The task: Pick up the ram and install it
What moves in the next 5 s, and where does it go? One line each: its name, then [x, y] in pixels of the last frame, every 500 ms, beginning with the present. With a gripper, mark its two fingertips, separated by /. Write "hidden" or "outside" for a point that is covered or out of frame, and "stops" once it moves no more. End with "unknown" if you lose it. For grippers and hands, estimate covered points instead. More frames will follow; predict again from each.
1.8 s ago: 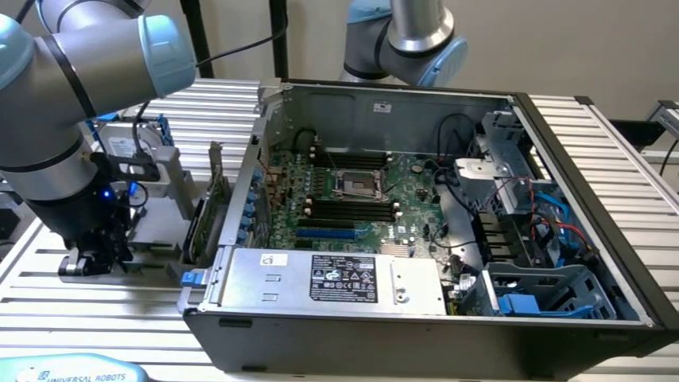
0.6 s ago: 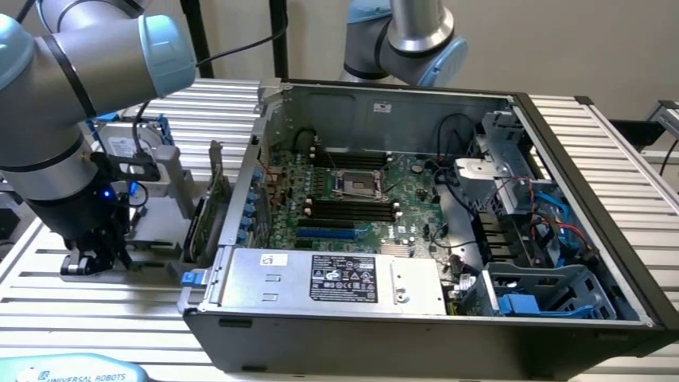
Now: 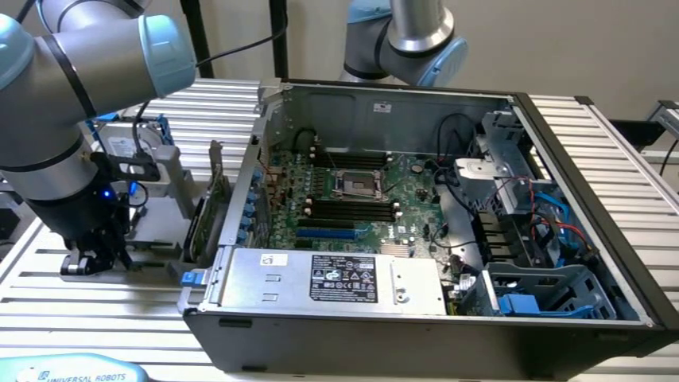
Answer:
green RAM stick: [120, 266] [120, 266] [120, 266] [120, 266] [120, 266] [120, 266] [120, 266] [119, 265] [118, 263] [114, 259] [109, 253]
gripper: [121, 265]/[121, 267] [121, 265]/[120, 267] [121, 266]/[120, 268] [121, 266]/[120, 268] [121, 266]/[120, 268] [121, 266]/[120, 268] [121, 266]/[120, 267] [119, 264]/[119, 266] [118, 261]/[117, 263] [115, 258]/[114, 260] [112, 253]/[111, 255]

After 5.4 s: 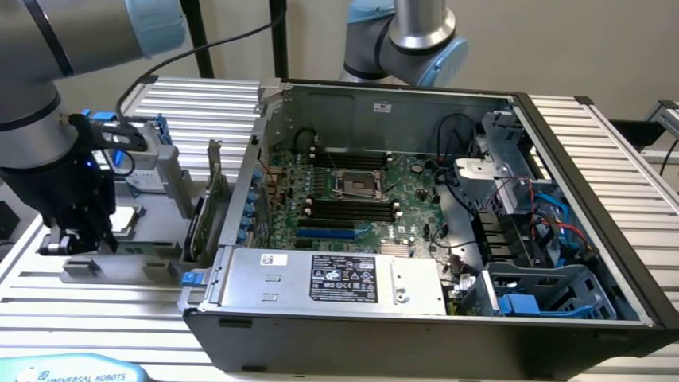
green RAM stick: [105, 248] [99, 241] [93, 234] [87, 224] [81, 214] [80, 205] [84, 198] [90, 192] [102, 188] [115, 183] [129, 177]
gripper: [108, 248]/[107, 250] [103, 241]/[102, 243] [98, 233]/[97, 235] [92, 223]/[91, 225] [87, 211]/[86, 213] [86, 201]/[85, 203] [91, 194]/[90, 196] [99, 188]/[98, 190] [111, 184]/[110, 186] [123, 179]/[122, 181] [135, 174]/[134, 176]

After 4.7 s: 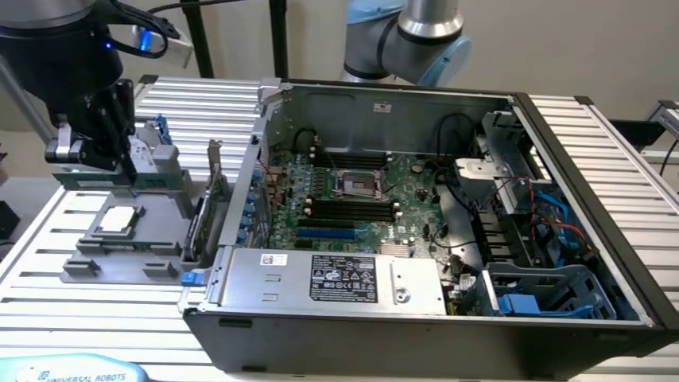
green RAM stick: [120, 181] [136, 175] [152, 170] [168, 167] [185, 164] [201, 161] [217, 158] [237, 157] [257, 156] [276, 155] [299, 152]
gripper: [128, 177]/[127, 179] [141, 172]/[140, 174] [162, 164]/[162, 166] [178, 161]/[177, 162] [194, 157]/[194, 159] [212, 155]/[211, 157] [230, 153]/[230, 155] [249, 152]/[249, 153] [270, 151]/[269, 153] [289, 150]/[289, 152] [307, 149]/[307, 151]

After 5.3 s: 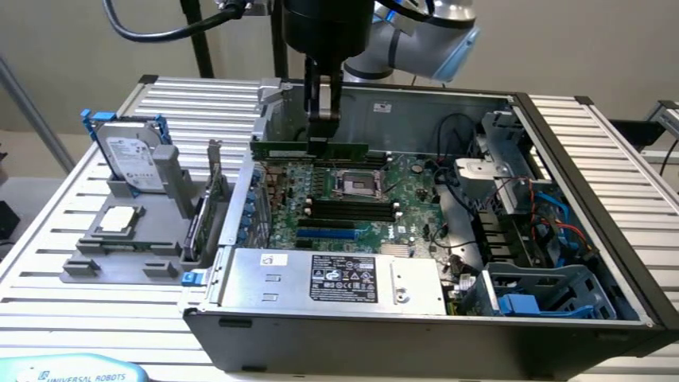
green RAM stick: [310, 151] [316, 146] [324, 138] [332, 137] [339, 138] [342, 140] [345, 141] [348, 143] stops
gripper: [317, 147]/[317, 149] [325, 141]/[325, 143] [330, 133]/[330, 135] [337, 131]/[338, 132] [345, 133]/[346, 135] [354, 138]/[354, 139] stops

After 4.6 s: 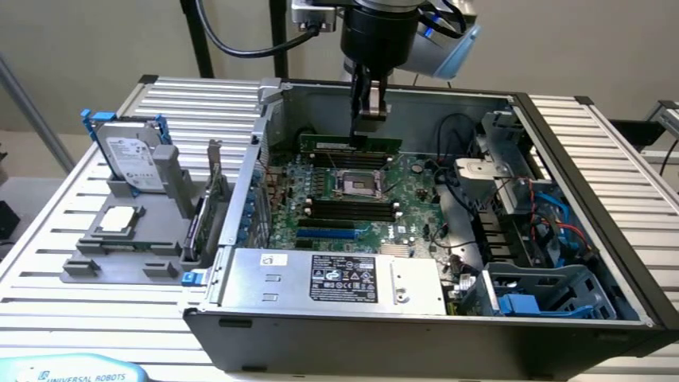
green RAM stick: [350, 144] [350, 145] [352, 149] [354, 154] [355, 158] [357, 163] [358, 167] [358, 172] [358, 175] [357, 180] [356, 186]
gripper: [357, 141]/[357, 142] [357, 141]/[357, 142] [357, 145]/[357, 146] [360, 150]/[361, 152] [366, 155]/[366, 157] [365, 160]/[366, 161] [365, 164]/[365, 166] [364, 169]/[364, 170] [363, 173]/[363, 175] [362, 178]/[362, 179] [361, 182]/[361, 184]

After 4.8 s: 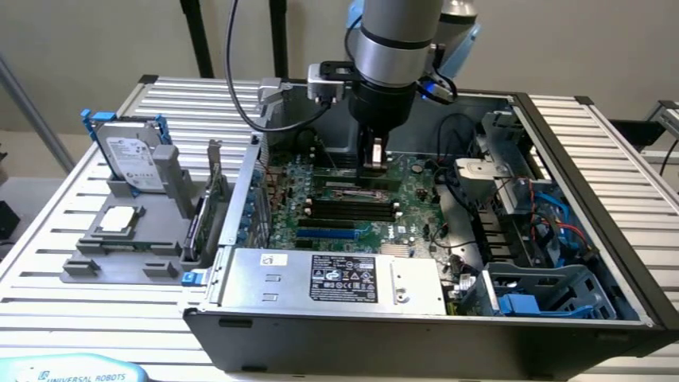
green RAM stick: [356, 184] [355, 189] [354, 194] [354, 198] [353, 202] stops
gripper: [361, 180]/[362, 182] [361, 185]/[361, 186] [360, 190]/[360, 191] [360, 194]/[360, 195] [360, 198]/[360, 199] stops

